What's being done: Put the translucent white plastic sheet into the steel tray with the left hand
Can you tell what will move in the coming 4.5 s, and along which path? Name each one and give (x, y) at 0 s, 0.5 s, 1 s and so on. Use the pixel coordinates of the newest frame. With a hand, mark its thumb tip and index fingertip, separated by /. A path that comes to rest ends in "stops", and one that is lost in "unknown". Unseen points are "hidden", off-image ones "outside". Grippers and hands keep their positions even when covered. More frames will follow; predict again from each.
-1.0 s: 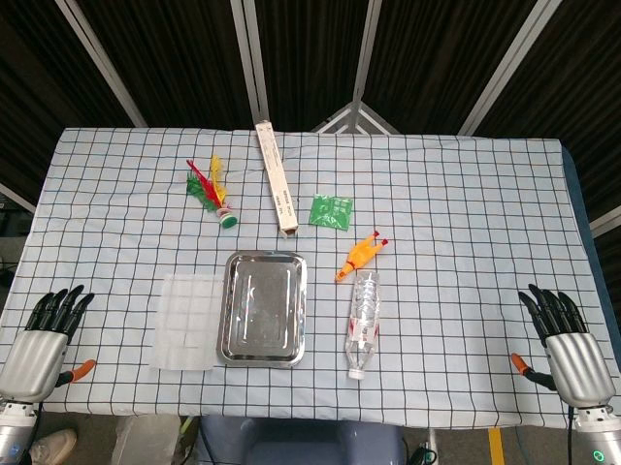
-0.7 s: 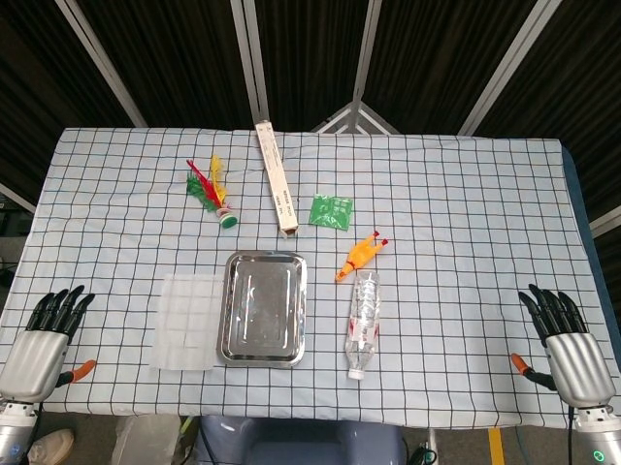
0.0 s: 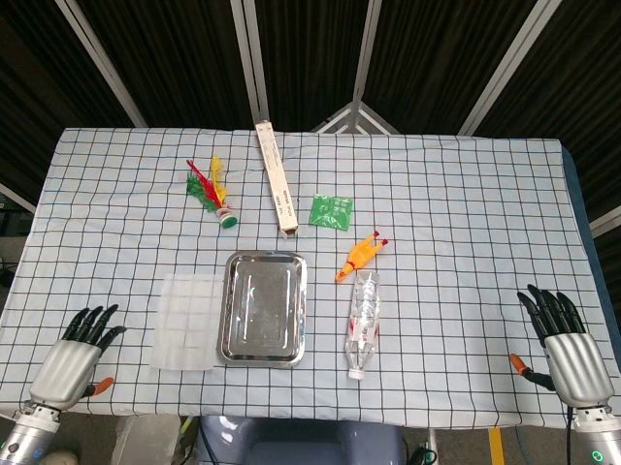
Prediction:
translucent white plastic sheet: (187, 322) (187, 322) (189, 319) (186, 306) (206, 284) (260, 294) (260, 304) stops
left robot hand: (113, 380)/(125, 329) (148, 380)/(163, 342) (164, 366)/(169, 357) (166, 335)/(167, 331) (190, 285)/(192, 281) (241, 298)/(243, 294) (241, 332)/(242, 328) (239, 351)/(259, 318) (202, 354)/(229, 297) (176, 351)/(197, 290)

